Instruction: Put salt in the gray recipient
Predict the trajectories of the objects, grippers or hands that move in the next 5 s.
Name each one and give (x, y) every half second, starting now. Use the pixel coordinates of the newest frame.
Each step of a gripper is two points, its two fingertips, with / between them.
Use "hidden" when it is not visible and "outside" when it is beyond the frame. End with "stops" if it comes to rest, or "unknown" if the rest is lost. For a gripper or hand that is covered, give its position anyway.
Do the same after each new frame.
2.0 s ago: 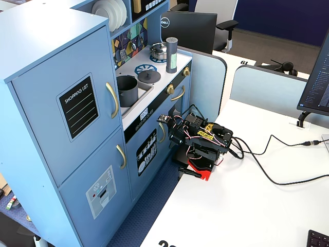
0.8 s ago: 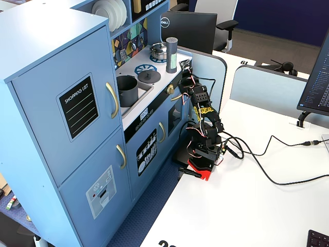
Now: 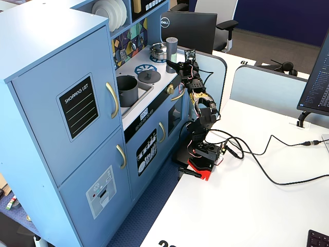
gray cylindrical salt shaker: (172, 55) (172, 55) (172, 55) (159, 55) (146, 55) (134, 55) (130, 63) (126, 71) (123, 73) stops
black robot gripper: (166, 60)/(180, 62) (162, 59)/(176, 59) (159, 55)/(174, 54) (149, 51)/(160, 56) (139, 47)/(146, 57) (129, 43)/(133, 59) (124, 51)/(126, 66) (120, 59)/(120, 74) (116, 59)/(115, 75) stops

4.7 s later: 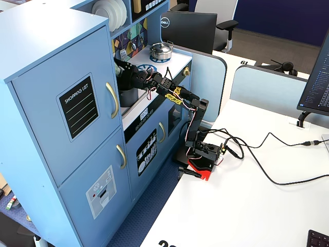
gray cylindrical salt shaker: (121, 74) (123, 74) (124, 68) (149, 50) (166, 47) (169, 51) (169, 56) stops
black robot gripper: (114, 58)/(114, 76) (116, 60)/(116, 76) (114, 53)/(117, 70) (143, 40)/(150, 52) (158, 44)/(169, 46) (161, 49)/(172, 49) (161, 53)/(172, 54) (159, 55)/(174, 55) (163, 87)/(174, 90) (162, 124)/(170, 129) (167, 144)/(170, 146)

